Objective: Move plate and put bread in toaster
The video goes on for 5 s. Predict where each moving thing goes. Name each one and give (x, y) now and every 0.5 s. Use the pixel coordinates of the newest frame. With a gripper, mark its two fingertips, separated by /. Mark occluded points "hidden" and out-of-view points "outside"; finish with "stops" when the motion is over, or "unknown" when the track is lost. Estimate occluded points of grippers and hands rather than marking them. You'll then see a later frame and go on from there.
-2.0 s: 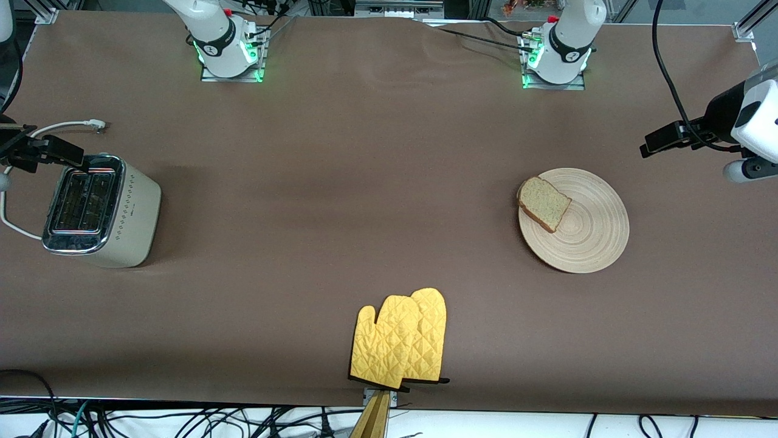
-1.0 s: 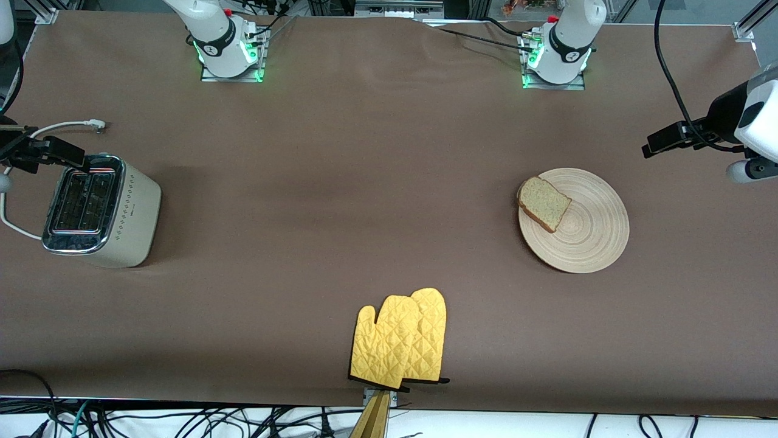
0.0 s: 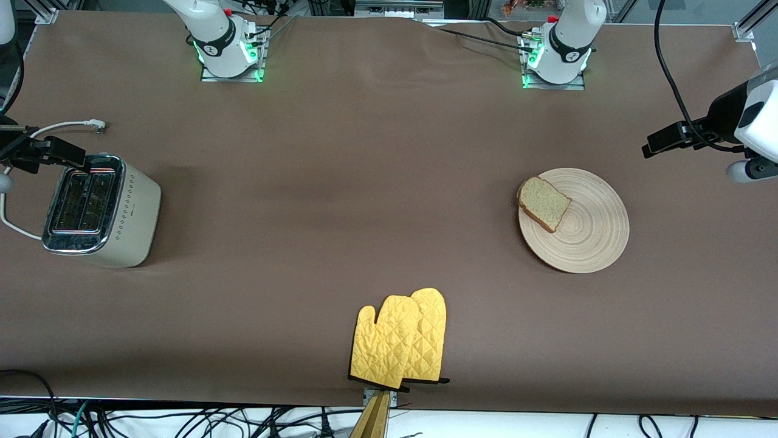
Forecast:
robot's left gripper: (646, 152)/(691, 144) (646, 152)/(691, 144) (647, 152)/(691, 144) (645, 152)/(690, 144) (646, 161)/(690, 152) (646, 167)/(688, 158) (646, 196)/(683, 185) (660, 204)/(682, 205) (644, 212)/(657, 218) (622, 210)/(630, 217) (608, 210)/(612, 216)

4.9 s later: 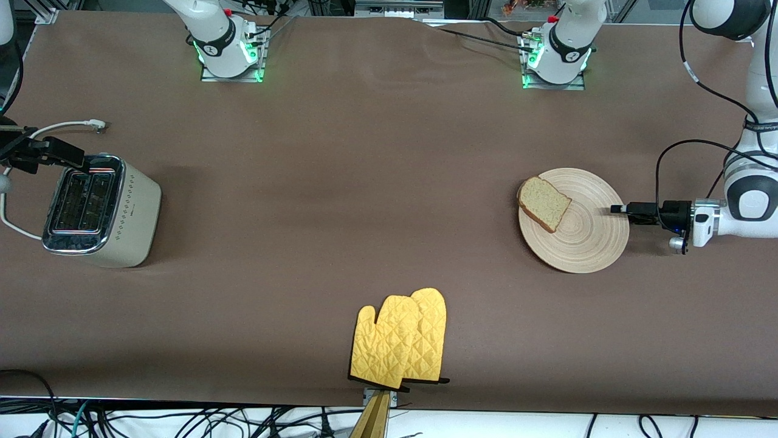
round wooden plate: (574, 220) (574, 220) (573, 220) (565, 219) (555, 219) (527, 221) (420, 225) (373, 223) (368, 226) stops
slice of bread: (545, 203) (545, 203) (544, 203) (534, 205) (524, 202) (496, 201) (394, 203) (348, 206) (344, 209) stops
robot's left gripper: (611, 209)/(616, 216) (602, 210)/(605, 214) (599, 210)/(600, 212) (594, 208)/(595, 209) (585, 208)/(585, 209) (553, 213)/(552, 215) (454, 217)/(454, 219) (406, 211)/(407, 212) (395, 212)/(399, 214) (402, 223)/(413, 228) (470, 243)/(485, 250)
robot's right gripper: (38, 169)/(86, 169) (38, 169)/(86, 169) (38, 169)/(86, 169) (38, 169)/(86, 169) (38, 169)/(86, 169) (38, 169)/(86, 169) (38, 169)/(86, 169) (41, 171)/(89, 171) (54, 178)/(100, 178) (60, 181)/(105, 181) (84, 179)/(124, 182)

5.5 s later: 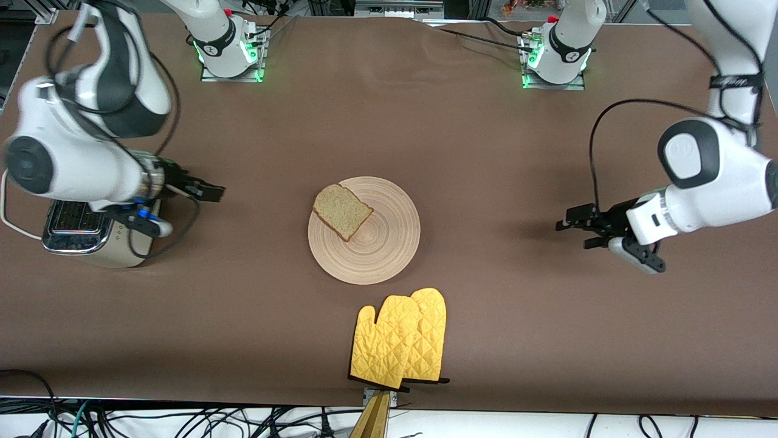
slice of bread: (343, 212) (343, 212) (343, 212) (343, 212) (343, 212) (342, 211) (343, 213) (347, 219) (301, 214) (227, 201) (150, 187)
robot's left gripper: (557, 228)/(582, 244) (621, 189)/(662, 205) (637, 169)/(685, 173) (645, 168)/(692, 165) (651, 166)/(698, 162) (649, 166)/(696, 162) (647, 166)/(694, 163) (647, 166)/(693, 162) (646, 165)/(693, 161) (642, 164)/(688, 161) (640, 164)/(686, 161)
robot's right gripper: (185, 175)/(219, 190) (268, 183)/(295, 203) (297, 187)/(321, 208) (306, 187)/(329, 207) (308, 186)/(331, 206) (314, 185)/(335, 203) (328, 191)/(332, 195) (333, 198)/(335, 200) (297, 206)/(300, 207) (203, 179)/(206, 180) (105, 167)/(109, 168)

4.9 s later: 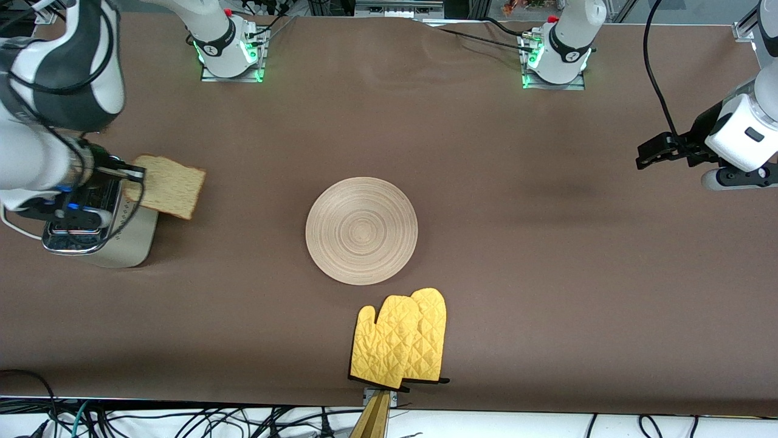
slice of bread: (164, 186) (117, 190) (71, 194) (44, 197) (46, 200) (48, 203) (52, 205) (57, 205) hidden hidden hidden
robot's right gripper: (134, 171)/(137, 172) (55, 161)/(59, 162) (13, 176)/(17, 177) outside/(2, 185) (5, 191)/(9, 192) (8, 197)/(12, 197) (14, 202)/(18, 202) (24, 195)/(28, 196) (35, 188)/(39, 188) (40, 188)/(44, 189) (30, 186)/(57, 192)

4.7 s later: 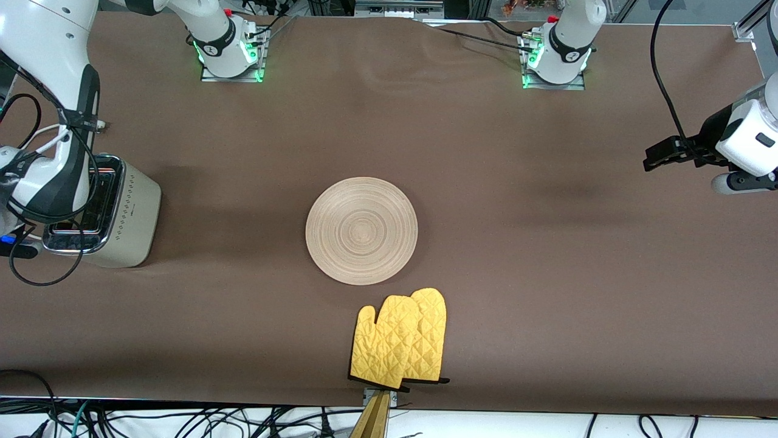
robot's right gripper: (35, 187)/(49, 190) (21, 186)/(62, 194) (3, 198)/(57, 208) (30, 213)/(79, 218) (81, 208)/(127, 207) (105, 197)/(150, 190) (56, 186)/(101, 181) (42, 167)/(90, 163) (56, 159)/(101, 160) stops

